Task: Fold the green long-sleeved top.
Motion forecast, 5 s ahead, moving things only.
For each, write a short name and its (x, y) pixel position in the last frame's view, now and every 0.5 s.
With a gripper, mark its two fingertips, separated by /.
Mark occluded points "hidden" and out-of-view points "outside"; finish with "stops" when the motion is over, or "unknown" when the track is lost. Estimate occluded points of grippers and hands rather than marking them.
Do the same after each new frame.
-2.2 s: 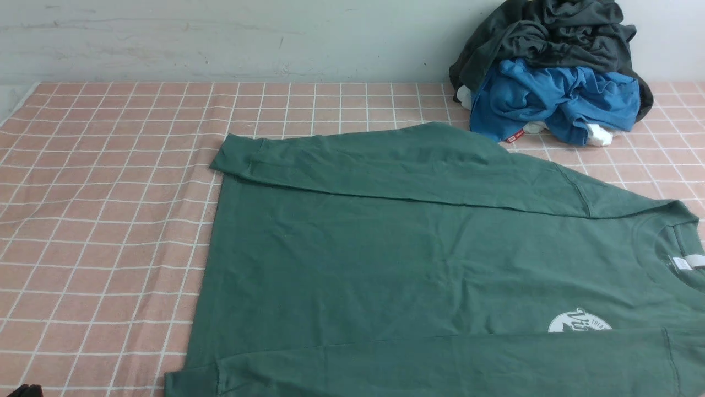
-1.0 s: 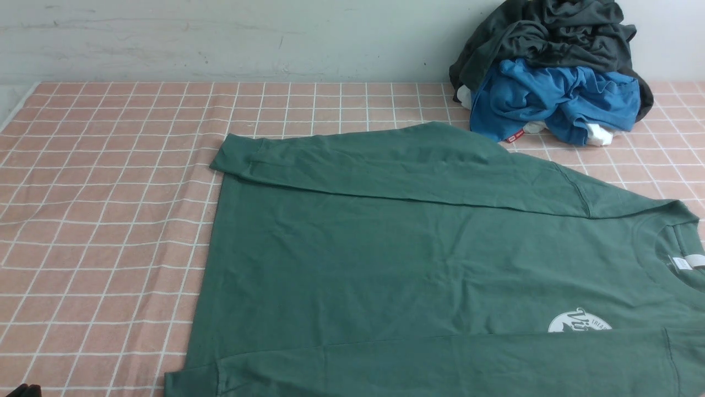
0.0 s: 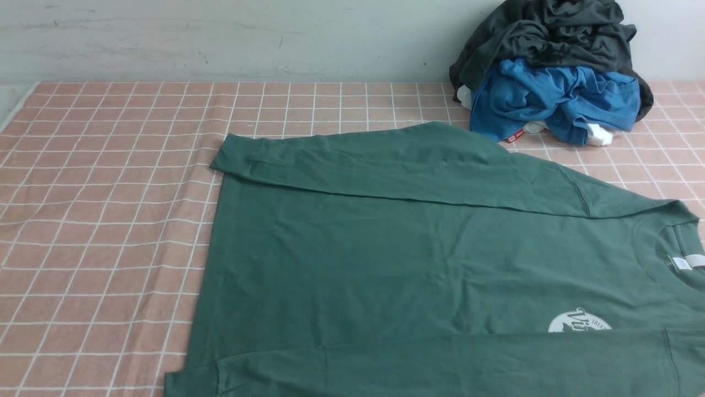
robot's left gripper: outside (50, 244)/(50, 244) (153, 375)/(179, 376) (185, 377)/(189, 377) (167, 357)/(171, 357) (154, 369)/(183, 373) (155, 360)/(180, 364) (167, 379)/(177, 381) (158, 373)/(174, 375) (179, 346)/(182, 347) (197, 193)/(200, 195)
robot's right gripper: outside outside (607, 298)/(608, 298) (603, 280)/(603, 280) (603, 279)/(603, 279) (603, 279)/(603, 279) (603, 279)/(603, 279) (600, 280)/(601, 279) (600, 280)/(600, 279) (602, 279)/(602, 279) (606, 279)/(607, 279)

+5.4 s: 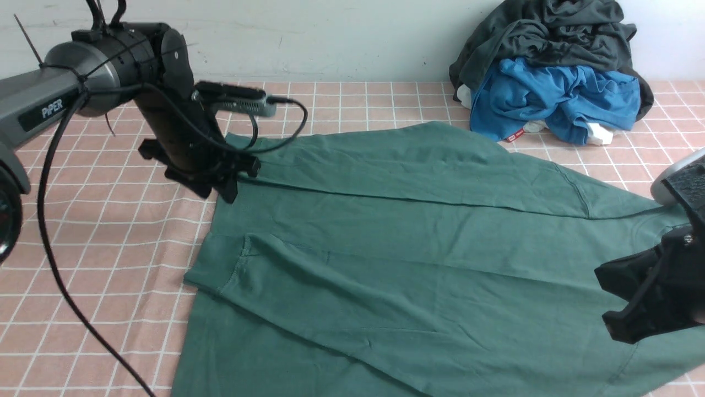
robot's left gripper: (209, 196)/(229, 200) (209, 161)/(237, 160) (223, 146)/(224, 146) (221, 175)/(222, 175) (188, 250)/(191, 251) (161, 327)/(207, 355) outside (194, 396)/outside (187, 365)/(187, 366) (189, 369)/(190, 370) (192, 373)/(193, 374)
robot's right gripper: (606, 277)/(606, 277) (606, 276)/(606, 276) (606, 276)/(606, 276) (607, 278)/(607, 278) (604, 279)/(604, 279) (603, 290)/(603, 290) (593, 291)/(593, 291) (603, 278)/(603, 278) (651, 391)/(655, 352) (642, 390)/(640, 369) (651, 360)/(651, 360)

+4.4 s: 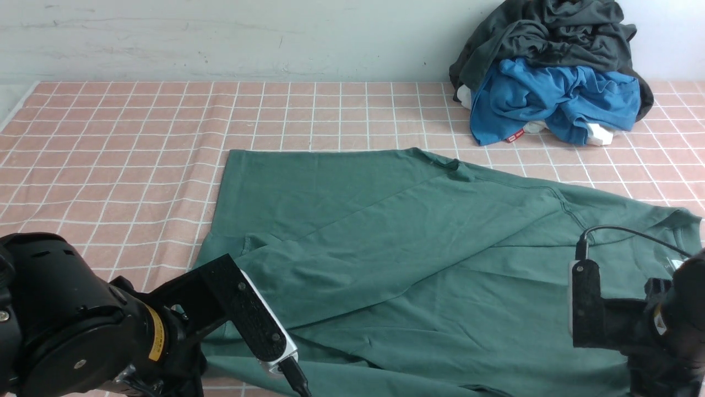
green long-sleeved top: (436, 281) (436, 281) (431, 272) (417, 247) (404, 223) (406, 215) (412, 210) (417, 205) stops
robot's left gripper: (189, 369)/(190, 370) (192, 373)/(193, 374) (192, 373)/(193, 374) (192, 374)/(193, 375) (169, 226)/(171, 227) (199, 106)/(203, 107) (188, 85)/(218, 95) (236, 150)/(260, 157) (244, 196)/(245, 197) (164, 268)/(164, 268) (156, 307)/(156, 307)
robot's right gripper: (644, 393)/(642, 366) (646, 362)/(646, 362) (651, 384)/(651, 349) (645, 388)/(644, 379) (661, 249)/(662, 247) (557, 134)/(558, 132) (520, 115)/(533, 108) (427, 152)/(427, 151) (584, 90)/(597, 89) (647, 204)/(686, 203) (657, 227)/(667, 227)

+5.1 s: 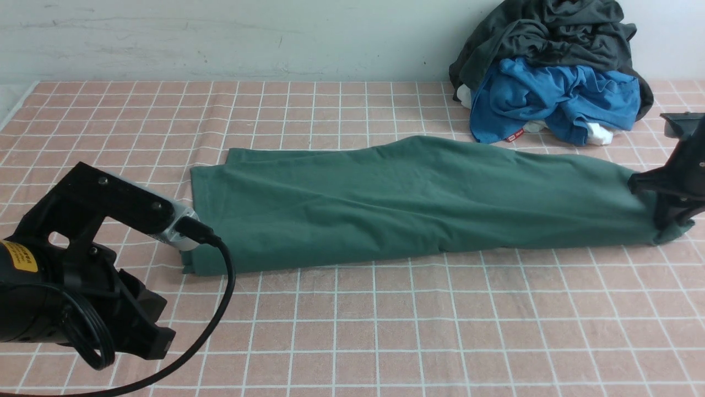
green long-sleeved top: (421, 204) (421, 204) (438, 201) (474, 196) (455, 203) (435, 209) stops
robot's left gripper: (157, 308)/(157, 308) (157, 303)/(157, 303) (157, 304)/(157, 304) (135, 282)/(135, 282) (135, 287)/(135, 287) (121, 284)/(121, 284) (63, 256)/(63, 256) (27, 264)/(27, 264) stops
robot's right gripper: (662, 226)/(667, 226) (657, 218)/(698, 218) (654, 225)/(676, 226) outside (372, 110)/(379, 108) (320, 130)/(343, 119) (338, 169)/(338, 169) (520, 108)/(521, 107) (620, 247)/(620, 247) (617, 388)/(617, 388) outside

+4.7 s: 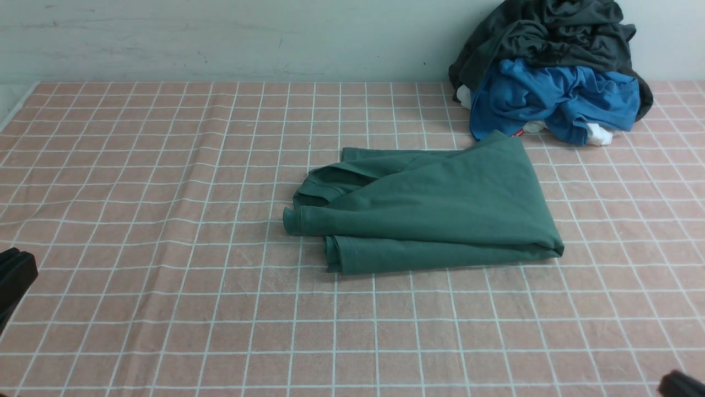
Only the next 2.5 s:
robot's left gripper: (26, 263)/(26, 263) (26, 263)/(26, 263) (26, 263)/(26, 263) (21, 365)/(21, 365) outside outside
robot's right gripper: (670, 383)/(670, 383) outside stops

